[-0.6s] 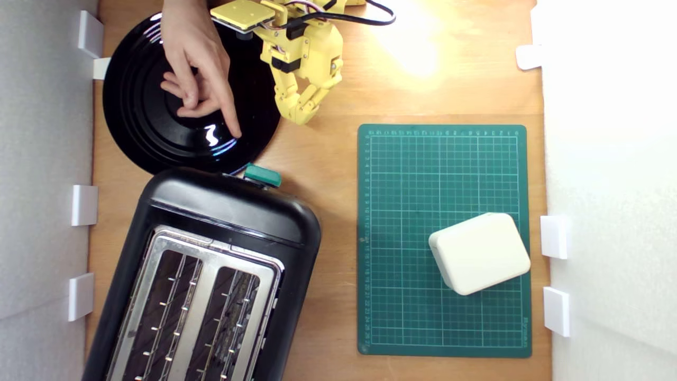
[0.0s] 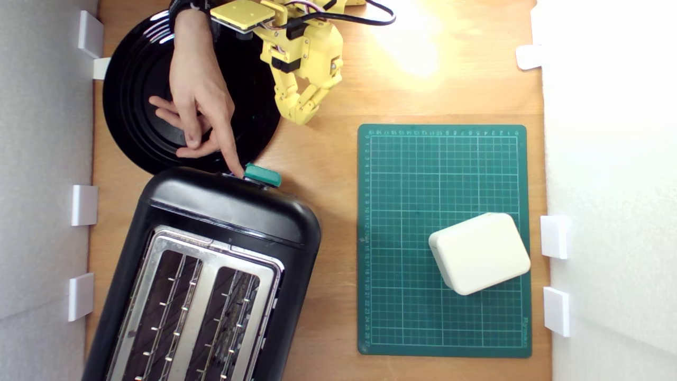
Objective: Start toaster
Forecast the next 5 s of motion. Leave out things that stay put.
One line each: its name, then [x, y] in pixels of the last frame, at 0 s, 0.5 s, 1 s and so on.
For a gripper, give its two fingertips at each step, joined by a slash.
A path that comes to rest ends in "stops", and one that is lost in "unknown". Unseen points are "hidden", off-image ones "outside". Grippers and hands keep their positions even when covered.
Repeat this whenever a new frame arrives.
yellow gripper: [296, 122]/[303, 123] [298, 122]/[305, 123] [300, 123]/[307, 124] [304, 124]/[310, 125] [304, 124]/[310, 125] [282, 129]/[289, 132] [255, 136]/[264, 140] [233, 144]/[244, 149] [235, 155]/[246, 160] [238, 167]/[249, 171] [241, 174]/[252, 178]

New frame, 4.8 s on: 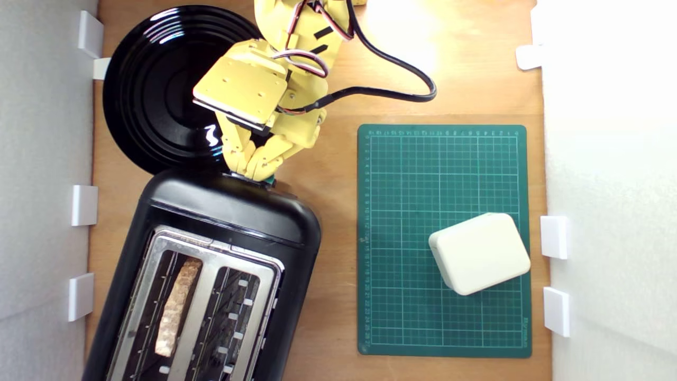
yellow gripper: [239, 174]/[251, 178] [244, 174]/[254, 177] [248, 174]/[258, 176] [252, 174]/[261, 176] [251, 177]/[261, 179] [251, 179]/[261, 182] [249, 179]/[259, 183] [246, 178]/[257, 182] [249, 160]/[259, 164] [259, 132]/[269, 135] [270, 127]/[279, 130]

